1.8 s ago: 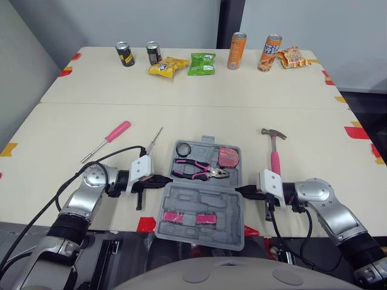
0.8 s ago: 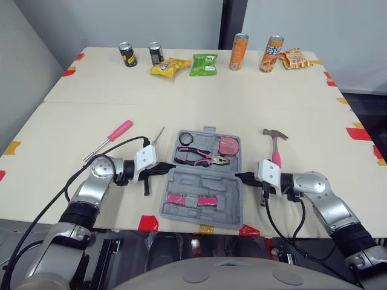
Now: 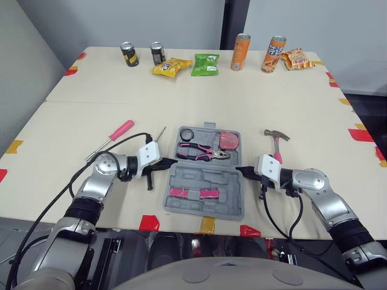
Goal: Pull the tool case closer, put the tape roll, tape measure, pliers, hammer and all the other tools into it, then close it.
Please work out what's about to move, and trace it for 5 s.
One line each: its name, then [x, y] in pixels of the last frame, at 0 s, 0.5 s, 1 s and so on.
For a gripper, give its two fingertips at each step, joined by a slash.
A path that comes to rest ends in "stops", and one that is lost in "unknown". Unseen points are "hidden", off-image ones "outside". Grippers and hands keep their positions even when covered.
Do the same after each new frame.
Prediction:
left gripper: [178, 161]/[177, 162] [177, 161]/[176, 162] [176, 162]/[175, 163] [175, 162]/[174, 163] [175, 162]/[174, 163] [175, 163]/[174, 164] [174, 164]/[173, 165] [167, 169]/[167, 170] [137, 144]/[137, 146] [58, 173]/[80, 182] [71, 168]/[93, 180]
right gripper: [236, 169]/[236, 167] [235, 169]/[236, 167] [234, 168]/[235, 167] [233, 167]/[234, 166] [233, 165]/[234, 164] [233, 166]/[234, 164] [233, 166]/[233, 165] [243, 170]/[244, 169] [281, 156]/[281, 155] [328, 179]/[348, 167] [324, 178]/[344, 164]

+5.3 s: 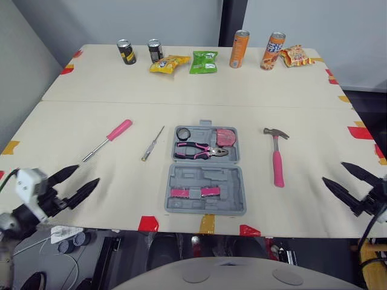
thin clear tester screwdriver: [152, 144] [152, 144] [153, 143] [154, 142] [153, 141] [150, 143] [164, 149] [189, 157] [194, 163] [200, 168] [203, 171]
pink-handled hammer: [277, 155] [277, 155] [278, 155] [279, 156] [280, 156] [280, 156] [279, 156] [279, 156] [281, 156] [283, 157] [284, 158]
left gripper: [79, 166]/[100, 178] [126, 142]/[148, 151] [136, 142]/[151, 148] [147, 142]/[155, 145] [152, 141]/[155, 142] [149, 143]/[152, 146] [160, 150]/[161, 155] [183, 156]/[182, 164] [189, 161]/[189, 168] [196, 166]/[196, 172] [200, 168]/[201, 173]
right gripper: [322, 177]/[341, 163] [276, 161]/[284, 132] [268, 162]/[275, 131] [260, 162]/[266, 130] [254, 162]/[258, 129] [250, 165]/[253, 130] [251, 169]/[252, 134] [256, 172]/[256, 138] [260, 175]/[260, 140] [263, 177]/[264, 143] [265, 178]/[266, 145]

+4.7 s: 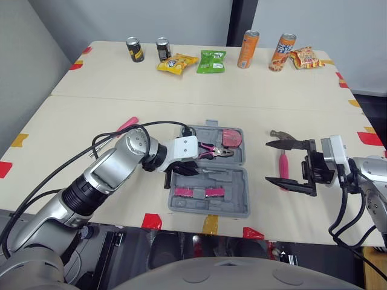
left gripper: [198, 167]/[199, 173] [201, 168]/[202, 173] [203, 168]/[203, 176] [204, 168]/[205, 179] [203, 165]/[203, 172] [202, 163]/[202, 166] [201, 163]/[201, 165] [201, 165]/[201, 167] [201, 166]/[201, 168] [161, 140]/[162, 142] [102, 163]/[119, 170]
right gripper: [265, 178]/[265, 144] [265, 179]/[266, 145] [265, 179]/[266, 145] [264, 179]/[265, 146] [264, 180]/[265, 146] [263, 181]/[264, 147] [265, 181]/[266, 147] [267, 181]/[268, 148] [270, 180]/[270, 148] [286, 174]/[293, 147] [319, 185]/[335, 168]

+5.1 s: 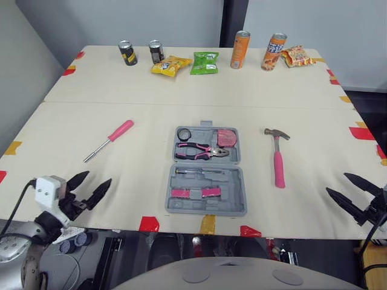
black tape roll: [184, 135] [184, 134] [184, 134] [184, 134] [184, 133] [187, 131] stops
pink tape measure: [227, 138] [227, 137] [227, 137] [227, 137] [227, 136] [230, 135] [235, 137] [234, 137] stops
pink and black pliers: [202, 152] [202, 151] [202, 151] [202, 151] [202, 150] [205, 149] [210, 149] [209, 149] stops
pink-handled hammer: [278, 156] [278, 155] [278, 155] [278, 155] [279, 154] [282, 155] [287, 158] [286, 161] [285, 169] [285, 177] [284, 183]
left gripper: [90, 171]/[111, 179] [82, 177]/[105, 185] [115, 142]/[134, 161] [154, 130]/[166, 159] [163, 132]/[172, 164] [168, 134]/[175, 168] [168, 136]/[176, 171] [168, 134]/[175, 169] [167, 135]/[174, 170] stops
right gripper: [326, 188]/[344, 173] [333, 192]/[351, 179] [304, 161]/[325, 148] [276, 134]/[296, 121] [284, 139]/[282, 120] [280, 143]/[266, 120] [281, 141]/[290, 124] [281, 146]/[299, 138] [279, 154]/[292, 149] [278, 162]/[286, 160] [275, 165]/[286, 164]

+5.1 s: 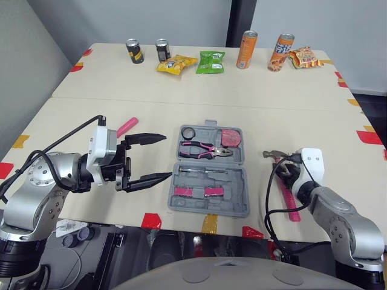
pink-handled hammer: [284, 184] [283, 182] [279, 179] [282, 179] [278, 167] [274, 155] [274, 145] [277, 141] stops
left gripper: [167, 138]/[172, 173] [166, 142]/[171, 178] [152, 151]/[146, 192] [143, 147]/[134, 187] [144, 147]/[137, 188] [145, 147]/[139, 189] [149, 148]/[143, 191] [152, 149]/[146, 192] [153, 149]/[147, 192] stops
right gripper: [273, 164]/[287, 163] [279, 155]/[296, 137] [291, 169]/[277, 141] [290, 175]/[265, 156] [287, 166]/[273, 154] [284, 156]/[281, 152] [282, 160]/[285, 156] [277, 157]/[280, 153] [275, 155]/[280, 151] [274, 152]/[280, 150] [277, 151]/[282, 148]

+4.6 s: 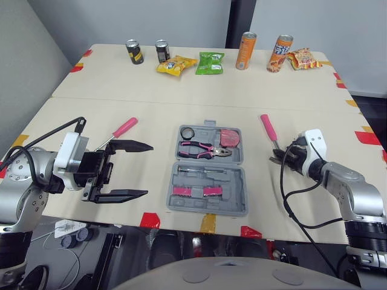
pink-handled hammer: [274, 139] [275, 139] [277, 140] [250, 154] [220, 172] [210, 180] [205, 181] stops
left gripper: [154, 148]/[148, 192] [153, 146]/[148, 189] [153, 144]/[148, 187] [145, 149]/[139, 190] [137, 160]/[130, 200] [136, 159]/[129, 198] [137, 159]/[130, 198] [138, 159]/[131, 198] stops
right gripper: [273, 152]/[280, 150] [278, 151]/[283, 148] [283, 150]/[285, 146] [261, 159]/[262, 154] [234, 172]/[234, 167] [224, 181]/[224, 176] [219, 183]/[219, 178] [218, 184]/[218, 177] [211, 180]/[211, 173] [202, 176]/[203, 174] [202, 179]/[203, 177]

